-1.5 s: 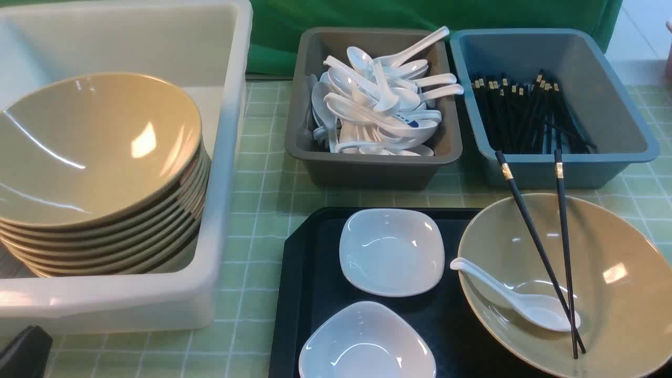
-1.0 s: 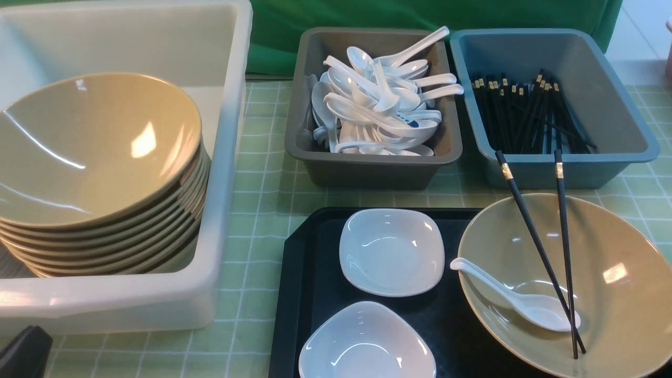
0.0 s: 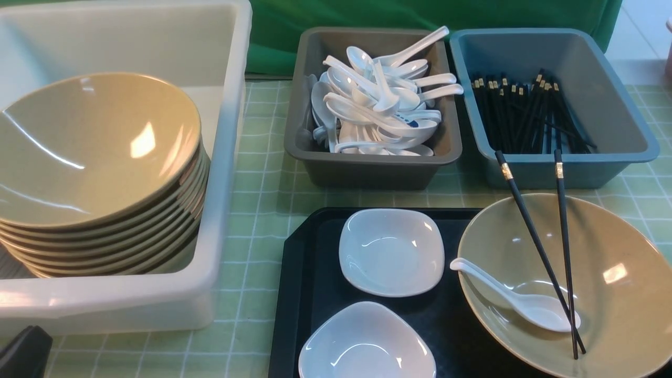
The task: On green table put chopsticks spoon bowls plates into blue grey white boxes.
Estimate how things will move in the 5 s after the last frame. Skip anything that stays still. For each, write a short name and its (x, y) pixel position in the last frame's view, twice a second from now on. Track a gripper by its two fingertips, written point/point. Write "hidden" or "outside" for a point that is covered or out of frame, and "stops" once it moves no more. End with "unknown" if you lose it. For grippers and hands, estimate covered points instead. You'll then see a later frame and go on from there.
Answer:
black chopstick with gold band: (542, 252) (542, 252) (542, 252) (542, 252) (542, 252) (540, 250) (539, 250) (537, 251) (536, 223) (537, 157) (538, 72)
black chopstick with gold band: (567, 254) (567, 254) (567, 254) (567, 254) (567, 254) (550, 250) (545, 249) (544, 249) (542, 222) (543, 156) (542, 72)
robot's left gripper: (34, 337)/(34, 337) outside outside outside (135, 257)/(135, 257) (133, 239)/(133, 239) (123, 219)/(123, 219) (123, 218)/(123, 218) (126, 220)/(126, 220) (241, 164)/(241, 164) (322, 121)/(322, 121)
robot's right gripper: outside outside outside outside (554, 224)/(589, 220) (535, 230)/(552, 228) (541, 201)/(543, 201) (516, 230)/(544, 226) (524, 222)/(529, 222) (534, 110)/(539, 110) (550, 43)/(555, 46)

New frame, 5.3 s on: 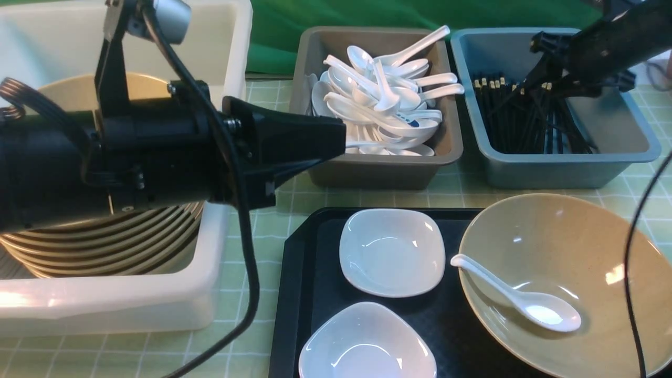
black chopstick with gold band: (519, 93) (521, 109) (522, 116) stops
black chopstick with gold band: (523, 94) (528, 110) (530, 117) stops
white soup spoon: (519, 295) (519, 295) (517, 295) (512, 268) (446, 118) (396, 51) (382, 86) (378, 96) hidden hidden (378, 96)
large beige bowl: (570, 286) (570, 286) (569, 287) (566, 286) (565, 285) (565, 285) (565, 285) (565, 285) (565, 285) (552, 290) (284, 114)
robot's left gripper: (339, 137)/(339, 137) (319, 201)/(319, 201) (263, 205)/(263, 205) (263, 209)/(263, 209) (243, 128)/(243, 128) (252, 144)/(252, 144) (278, 151)/(278, 151) (457, 195)/(460, 196) (431, 240)/(462, 248) (467, 242)/(469, 243) (247, 42)/(248, 41)
robot's right gripper: (539, 71)/(561, 83) (546, 71)/(572, 58) (491, 274)/(500, 243) (481, 269)/(484, 260) (424, 27)/(432, 22) (388, 37)/(402, 36) outside outside outside (634, 171)/(637, 167) (528, 144)/(530, 138)

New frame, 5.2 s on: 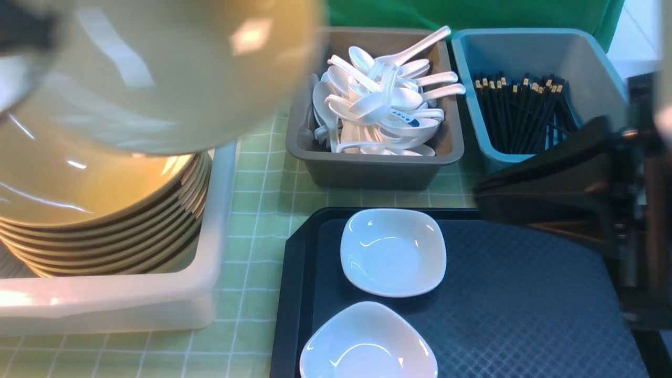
large beige bowl: (176, 44) (113, 104) (77, 140) (82, 140) stops
small white square dish: (392, 252) (392, 252) (392, 252) (392, 252) (392, 252) (392, 252) (393, 252) (402, 221) hidden hidden hidden
robot's left gripper: (58, 38)/(59, 38) outside outside (127, 96)/(182, 74) (330, 210)/(373, 205) (334, 234)/(371, 229) (349, 246)/(372, 243) (364, 241)/(366, 241) (247, 82)/(248, 81) outside outside
robot's right gripper: (489, 156)/(492, 150) (462, 168)/(464, 163) (461, 191)/(463, 186) (461, 190)/(464, 185) (460, 183)/(462, 178) (459, 187)/(462, 181) (458, 189)/(461, 182) (458, 189)/(462, 181) (454, 170)/(458, 160) (323, 99)/(324, 84) (255, 201)/(255, 184)

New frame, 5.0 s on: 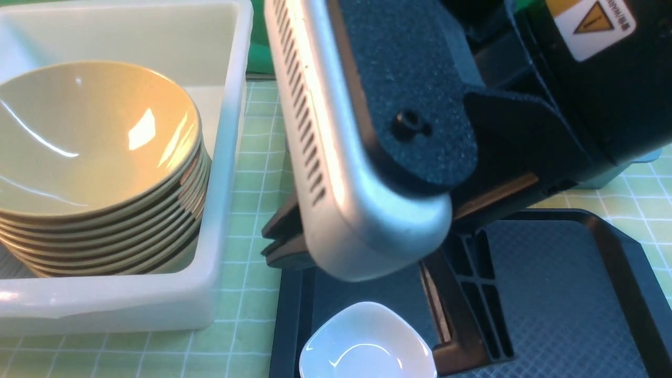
small white square dish: (368, 356) (368, 356) (368, 356) (368, 356) (368, 356) (369, 356) (365, 311) (349, 197) (77, 143) hidden hidden
robot's left gripper: outside outside outside outside (272, 231)/(314, 239) (349, 304)/(382, 325) (365, 321)/(368, 324) (304, 163)/(306, 163) outside outside outside
robot's right gripper: (255, 201)/(255, 184) (271, 199)/(271, 180) (277, 201)/(276, 182) (303, 169)/(304, 147) (478, 124)/(485, 99) (593, 140)/(599, 105) (604, 152)/(610, 113) (556, 145)/(564, 107) (375, 96)/(376, 93) (294, 141)/(295, 139) (295, 150)/(296, 145)

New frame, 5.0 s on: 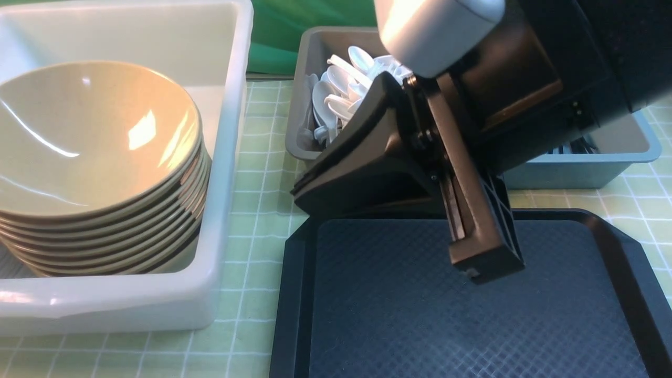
robot's left gripper: outside outside outside outside/(21, 44) outside outside outside outside (36, 333)/(36, 333) (41, 338)/(41, 338) (41, 338)/(41, 338)
robot's right gripper: (295, 150)/(296, 145) (306, 142)/(307, 135) (307, 125)/(310, 116) (550, 8)/(557, 5) outside outside outside stops

